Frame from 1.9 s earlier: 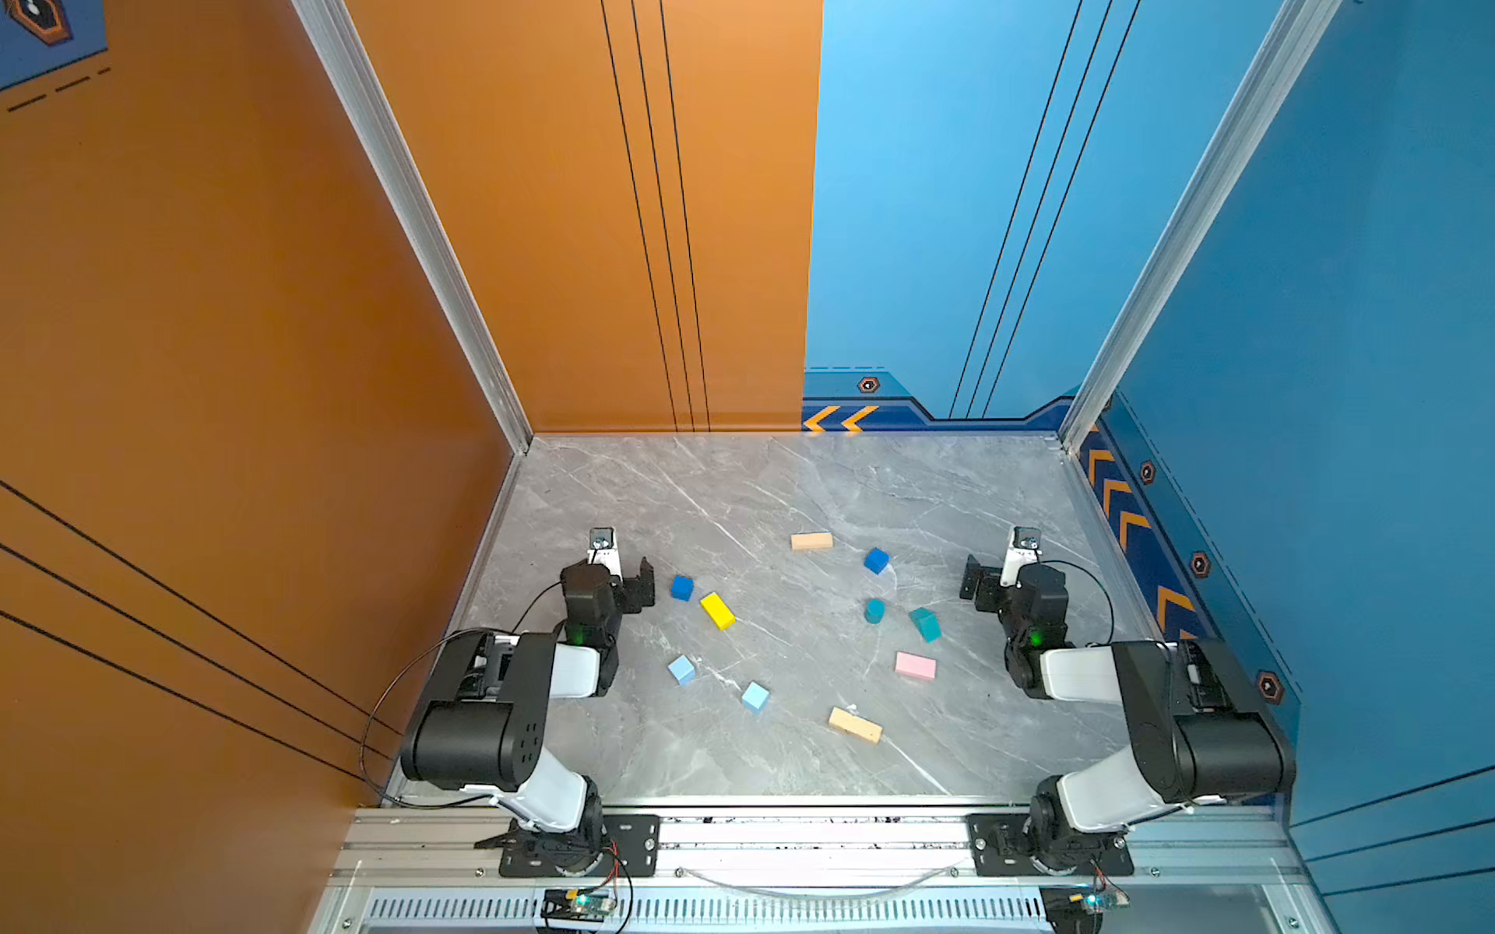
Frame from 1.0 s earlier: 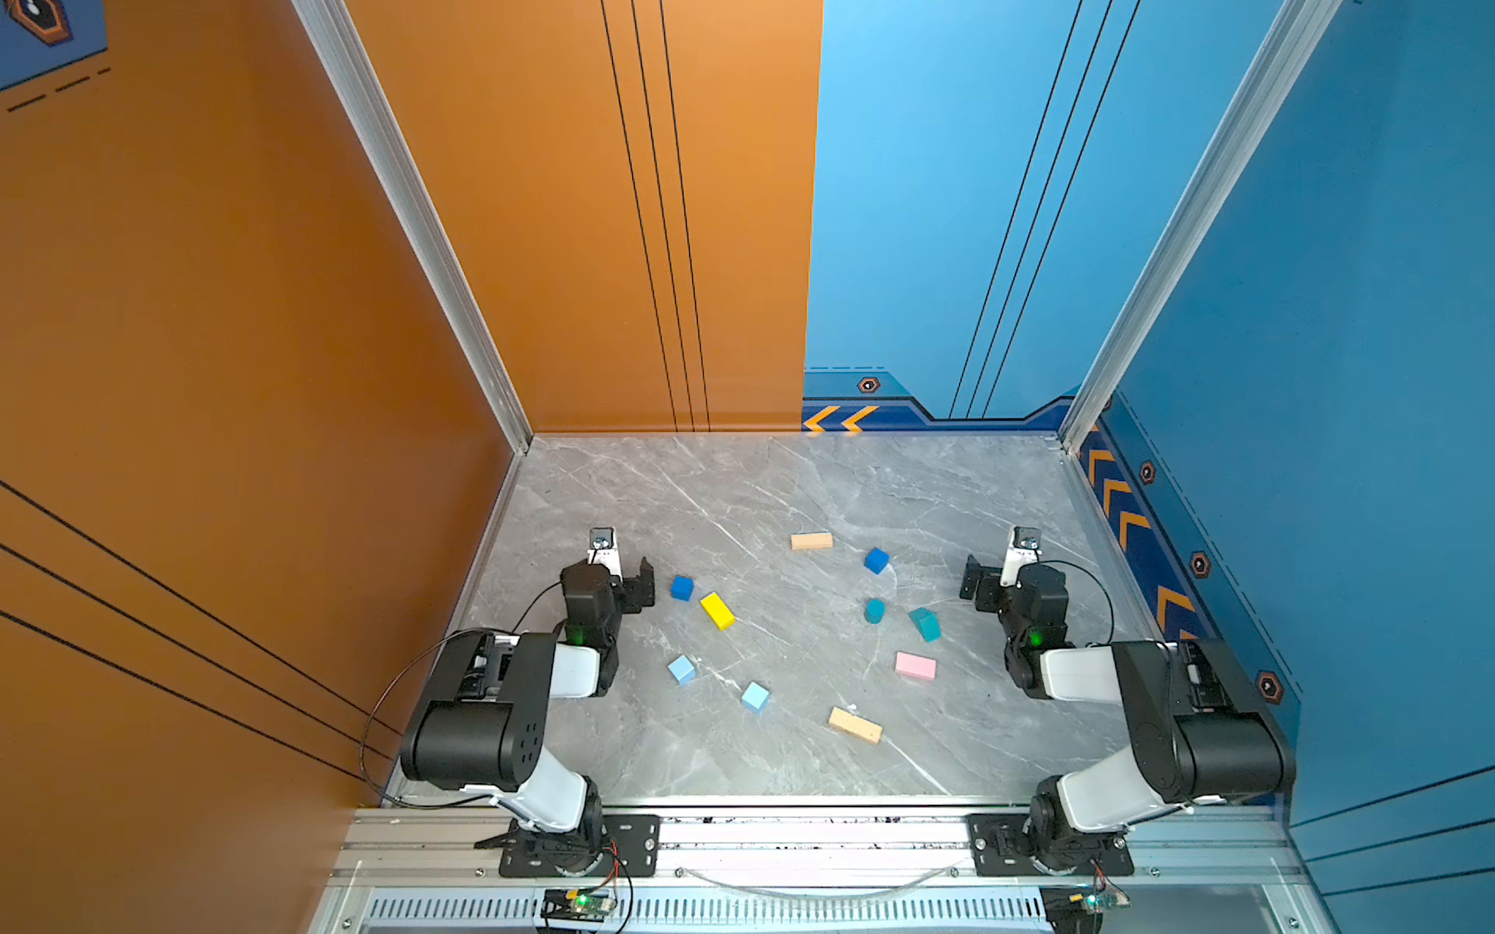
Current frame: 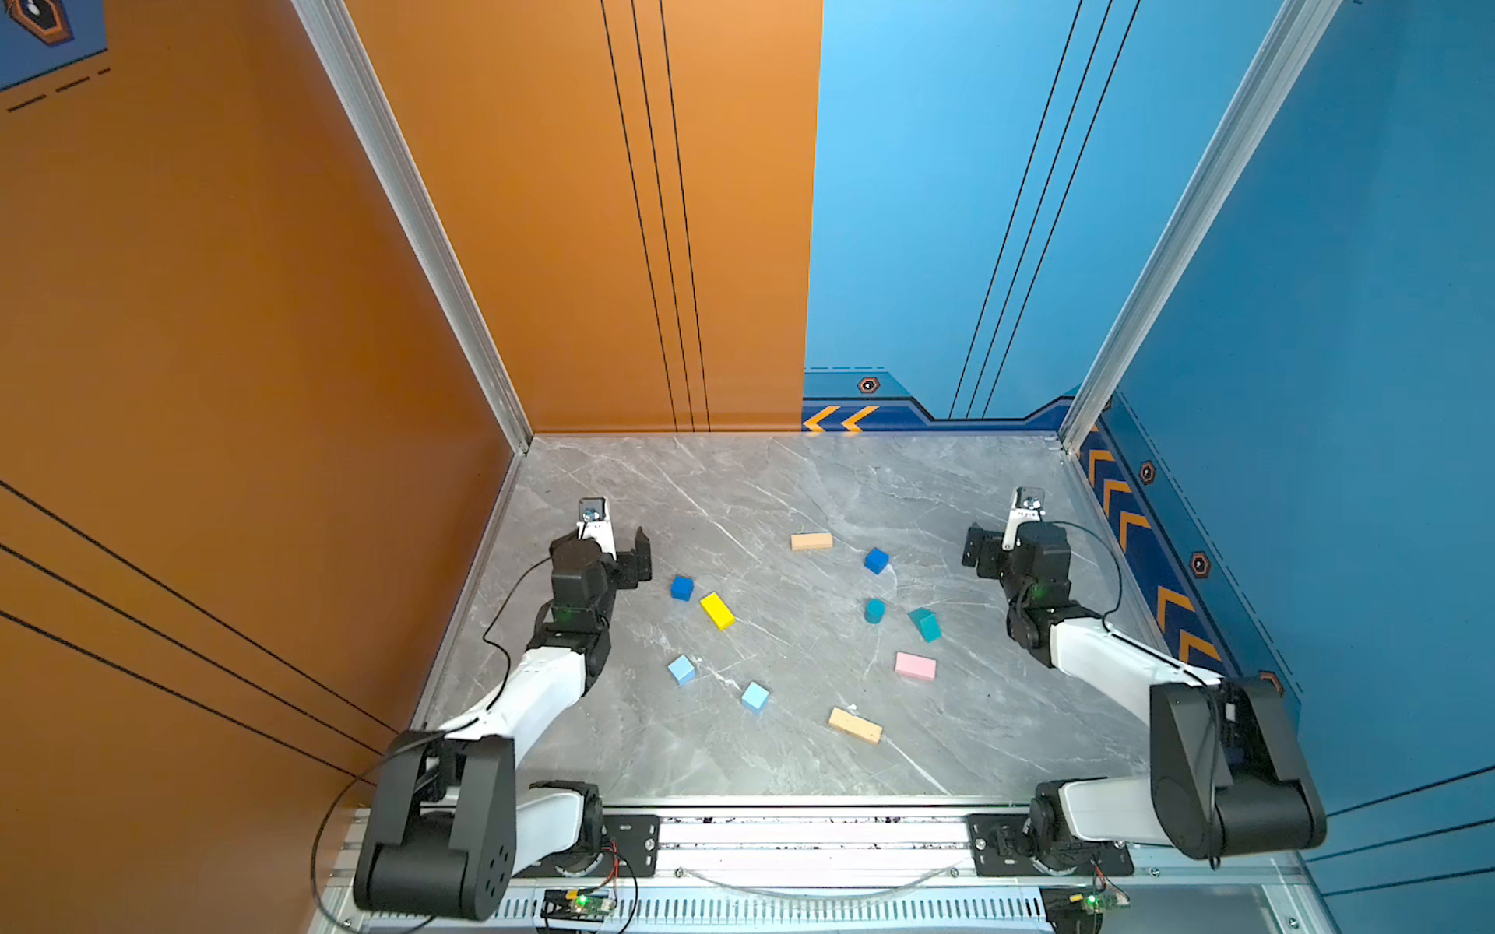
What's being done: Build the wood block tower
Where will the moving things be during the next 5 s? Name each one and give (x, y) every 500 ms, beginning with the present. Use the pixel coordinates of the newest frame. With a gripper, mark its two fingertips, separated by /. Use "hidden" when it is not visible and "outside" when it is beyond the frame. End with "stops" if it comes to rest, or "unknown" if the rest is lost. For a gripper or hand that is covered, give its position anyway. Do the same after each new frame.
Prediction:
robot's left gripper: (583, 530)/(640, 529) (617, 497)/(674, 499) (648, 529)/(701, 534) (627, 538)/(680, 540) (618, 536)/(671, 535) (619, 536)/(668, 534) (617, 538)/(666, 536) (611, 539)/(661, 537) (605, 544)/(654, 540) stops
robot's right gripper: (974, 526)/(1032, 532) (904, 488)/(964, 483) (797, 512)/(849, 496) (781, 537)/(828, 522) (788, 539)/(833, 527) (790, 541)/(826, 533) (791, 546)/(827, 538) (794, 567)/(832, 562) (785, 591)/(825, 587) stops

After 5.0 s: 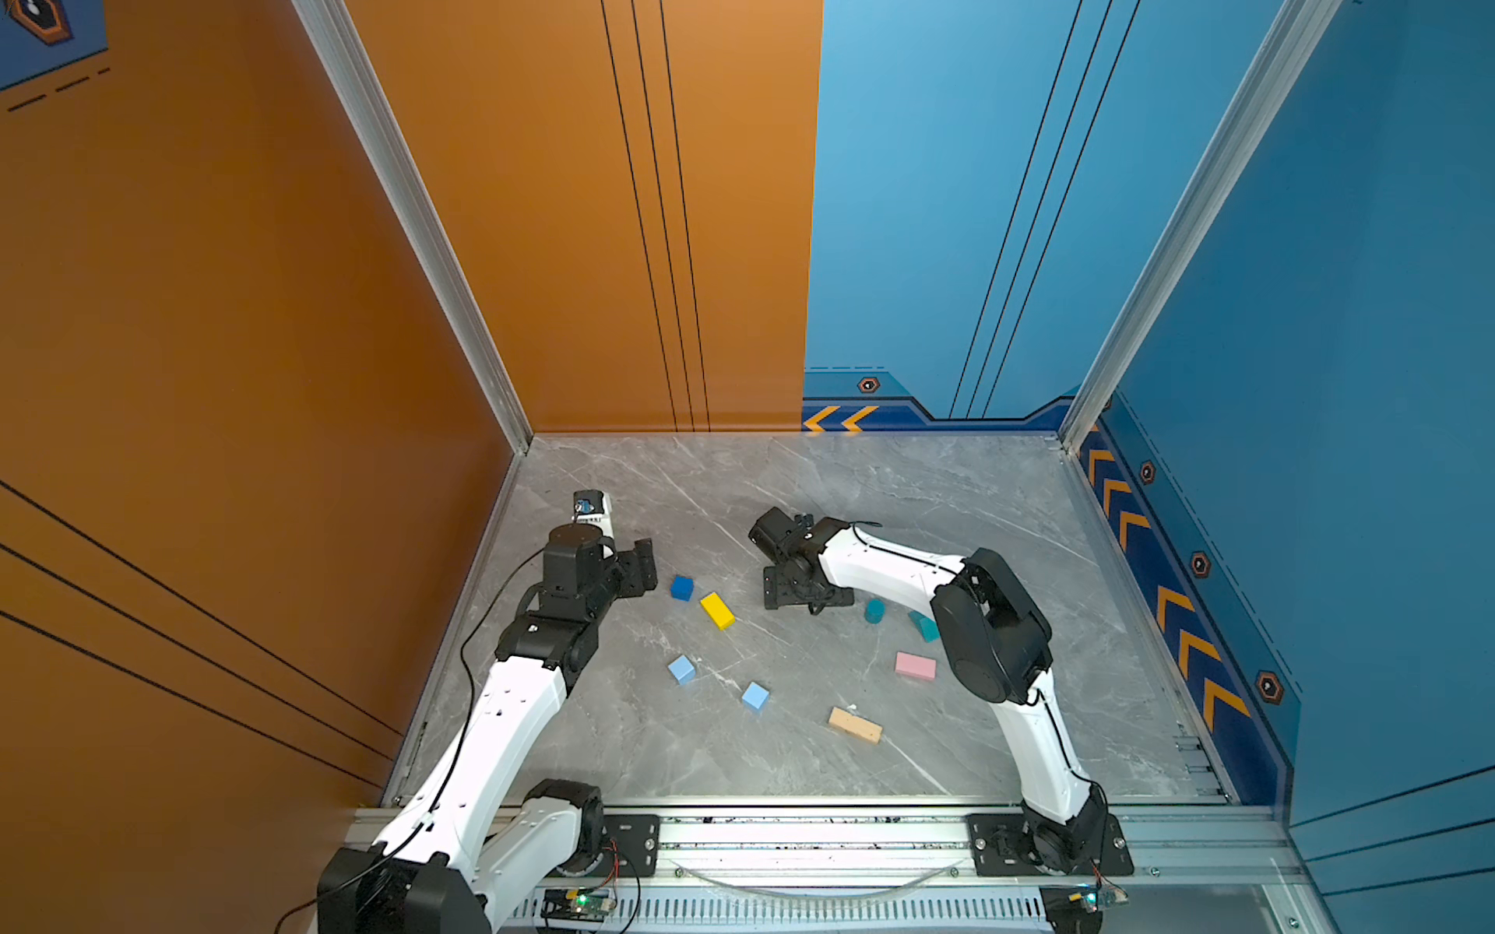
robot's right gripper: (780, 597)/(834, 594) (773, 577)/(830, 574) (832, 646)/(844, 643) (855, 733)/(856, 733) (853, 747)/(854, 746) (855, 726)/(856, 726) (845, 732)/(864, 726) (828, 709)/(891, 703) (825, 695)/(885, 702) (832, 700)/(881, 706) (824, 695)/(870, 698)

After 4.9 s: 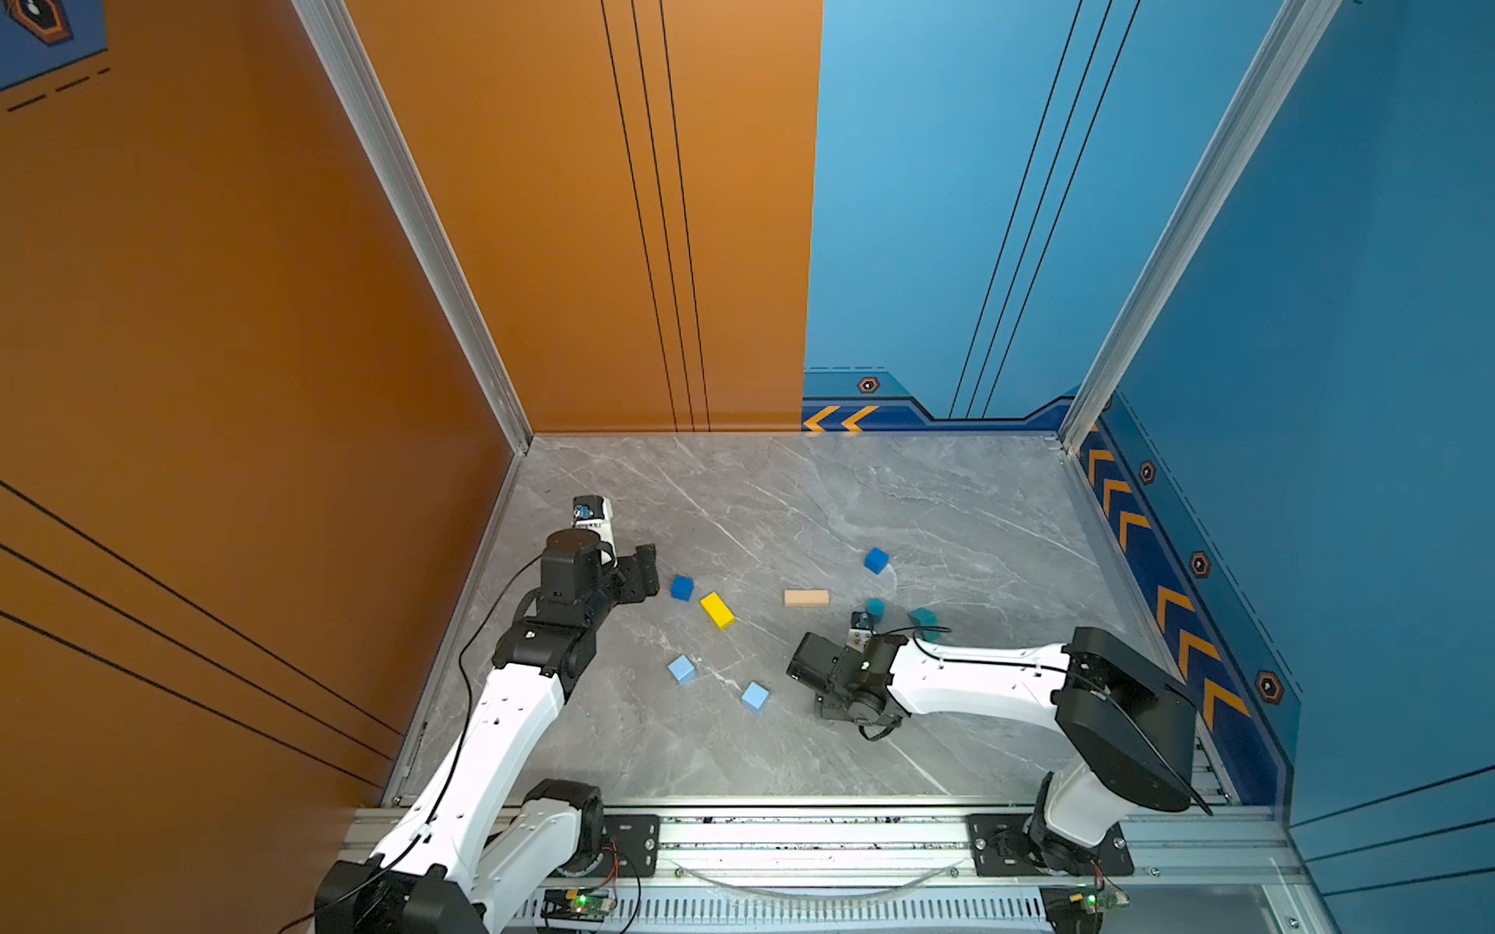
robot's right gripper: (830, 698)/(876, 703) (806, 669)/(850, 668) (793, 646)/(835, 643) (790, 632)/(832, 629) (785, 623)/(826, 620) (785, 619)/(826, 616) stops

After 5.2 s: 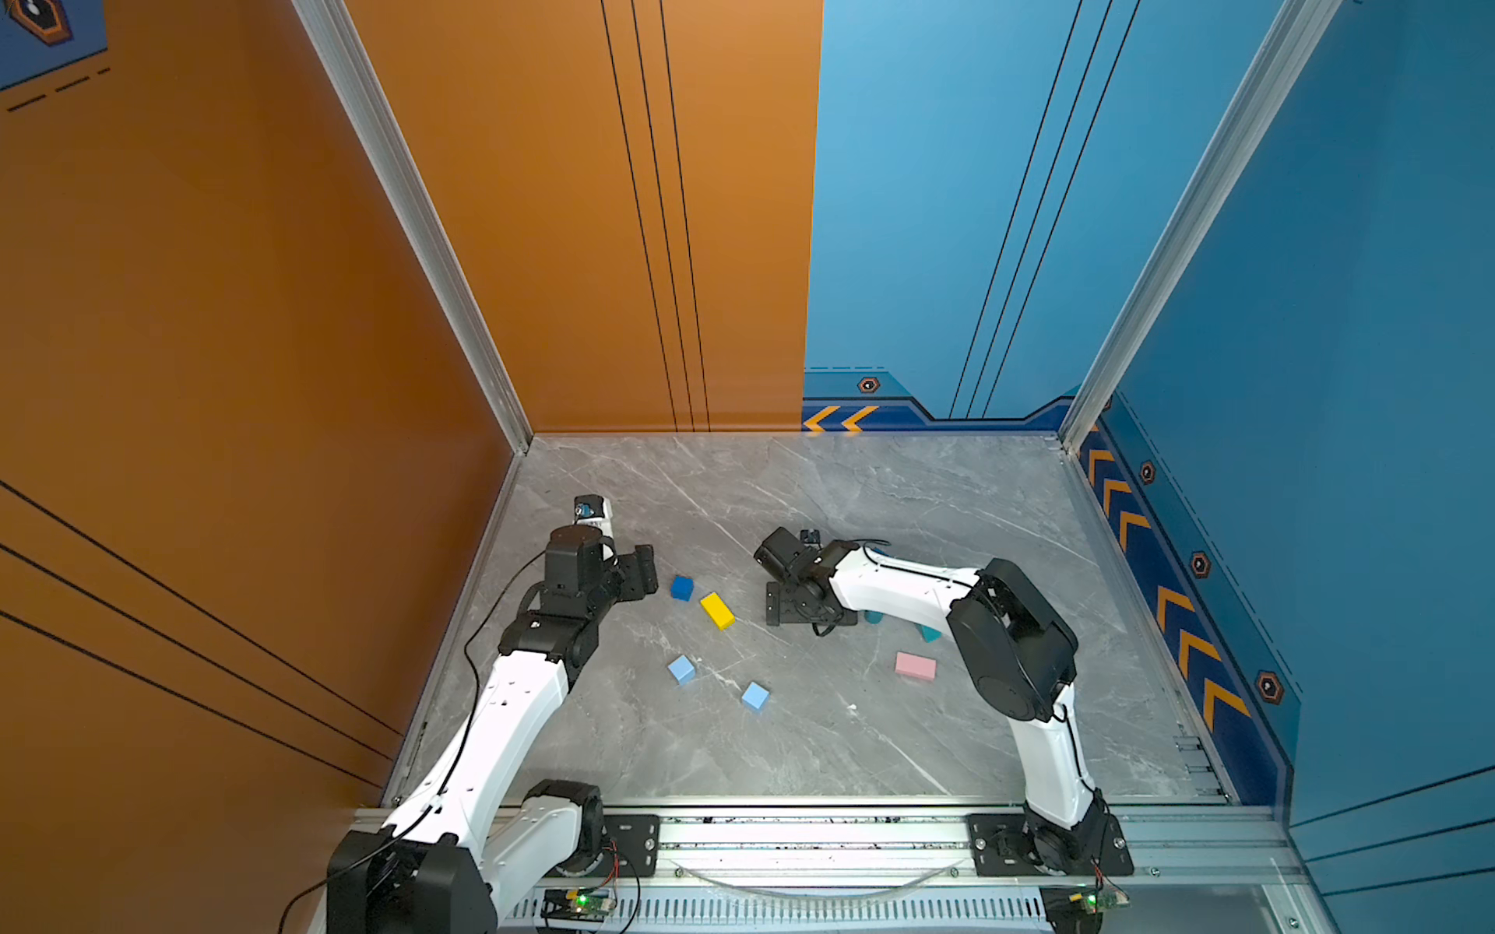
robot's left gripper: (602, 555)/(651, 550) (601, 556)/(650, 550) (601, 556)/(650, 550) (603, 556)/(652, 550) (635, 544)/(681, 543) (672, 534)/(718, 538) (681, 532)/(727, 537) (682, 534)/(728, 539) (682, 534)/(728, 539) (682, 534)/(729, 540) (666, 536)/(714, 540)
robot's right gripper: (780, 611)/(834, 611) (776, 612)/(831, 612) (777, 603)/(834, 601) (824, 593)/(884, 591) (930, 638)/(940, 639) (940, 650)/(941, 650) (926, 654)/(926, 654) (924, 653)/(925, 654) (924, 653)/(924, 654) (920, 643)/(920, 643) (843, 628)/(862, 626)

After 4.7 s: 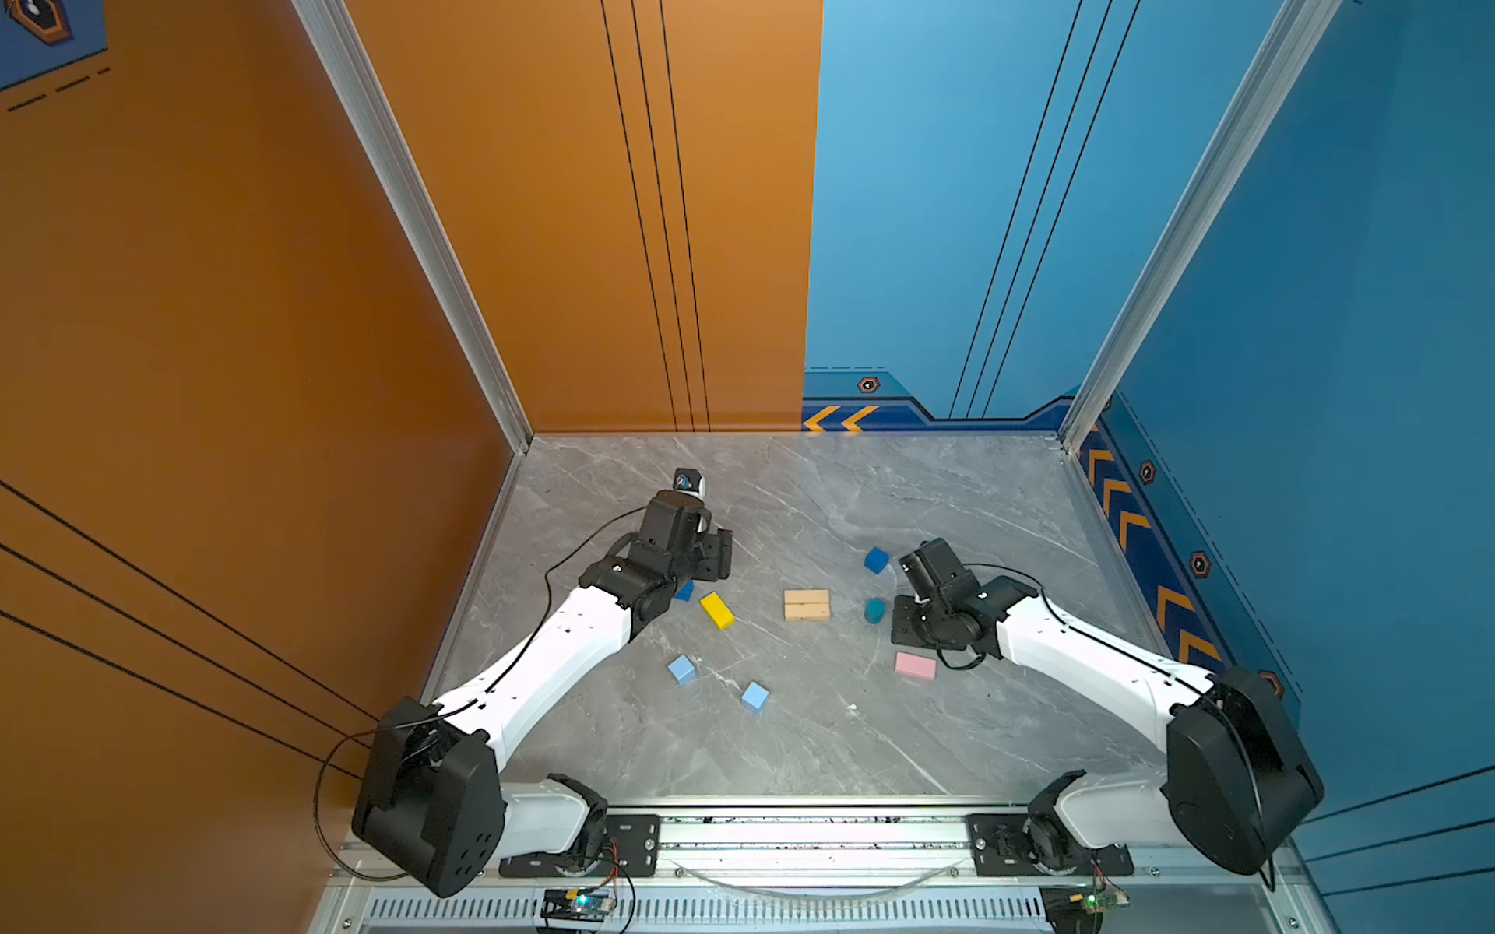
robot's left gripper: (679, 534)/(727, 539) (653, 537)/(701, 538) (608, 550)/(658, 543) stops
robot's right gripper: (903, 627)/(904, 628) (795, 651)/(827, 641) (739, 694)/(779, 665) (736, 711)/(769, 681) (739, 714)/(765, 689) (743, 713)/(762, 696) (744, 711)/(756, 699) (757, 684)/(770, 674) (781, 614)/(796, 609) (788, 603)/(804, 599) (792, 603)/(807, 600)

